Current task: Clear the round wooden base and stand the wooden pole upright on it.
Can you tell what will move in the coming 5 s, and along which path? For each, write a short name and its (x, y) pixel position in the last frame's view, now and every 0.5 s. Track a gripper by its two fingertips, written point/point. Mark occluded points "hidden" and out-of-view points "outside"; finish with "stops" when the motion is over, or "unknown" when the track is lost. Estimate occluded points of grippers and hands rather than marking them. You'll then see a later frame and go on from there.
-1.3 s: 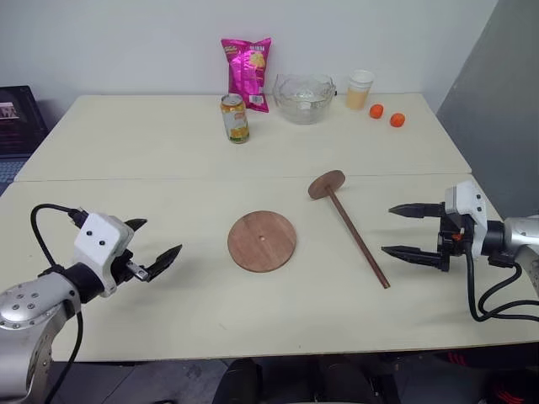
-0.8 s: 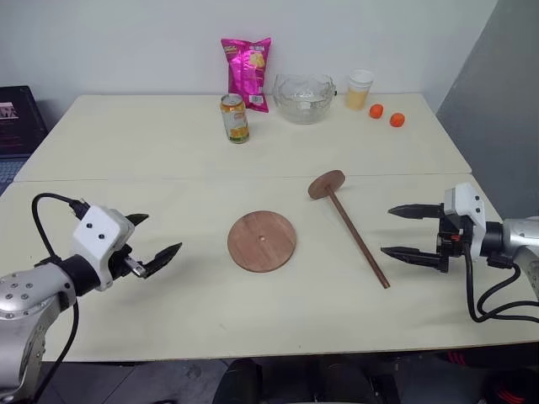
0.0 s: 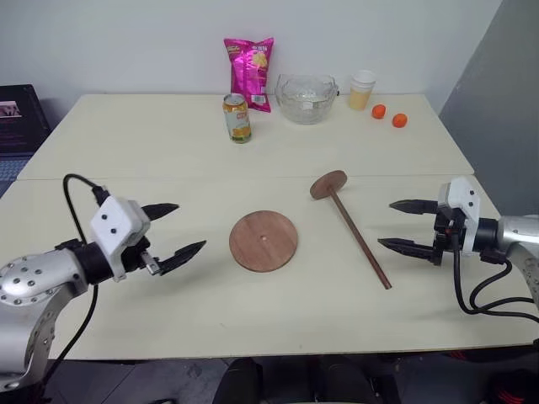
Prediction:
wooden pole with round disc top: (345, 220) (345, 220) (345, 220) (345, 220) (341, 196) (324, 159) (268, 119) (244, 151) (240, 170) (238, 174) (236, 180)
left gripper: (179, 206)/(206, 241) (253, 221)/(269, 264) (284, 231)/(297, 279) (283, 234)/(296, 282) (264, 234)/(280, 280) (236, 234)/(254, 275) (195, 232)/(216, 270) (195, 236)/(216, 274) (198, 236)/(218, 274) (197, 241)/(216, 278) (193, 243)/(212, 281)
right gripper: (389, 205)/(377, 241) (376, 210)/(356, 235) (363, 219)/(343, 234) (354, 230)/(346, 237) (344, 210)/(339, 216) (321, 182)/(317, 187) (261, 157)/(256, 165) (241, 181)/(236, 190) (240, 195)/(236, 203) (239, 198)/(235, 206) (239, 202)/(234, 211)

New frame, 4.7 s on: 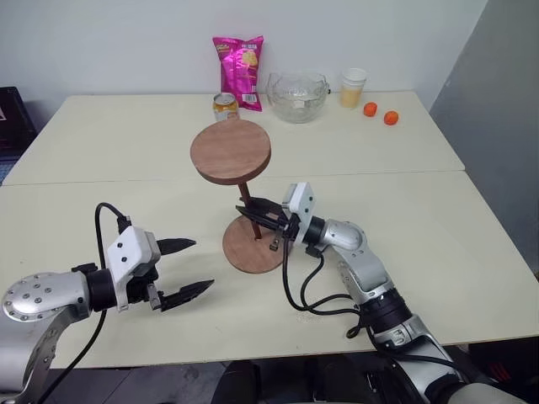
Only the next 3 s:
right gripper: (239, 199)/(235, 207) (238, 203)/(234, 211) (239, 200)/(235, 208) (242, 203)/(237, 210) (241, 206)/(237, 213) (252, 217)/(244, 230) (260, 221)/(246, 244)

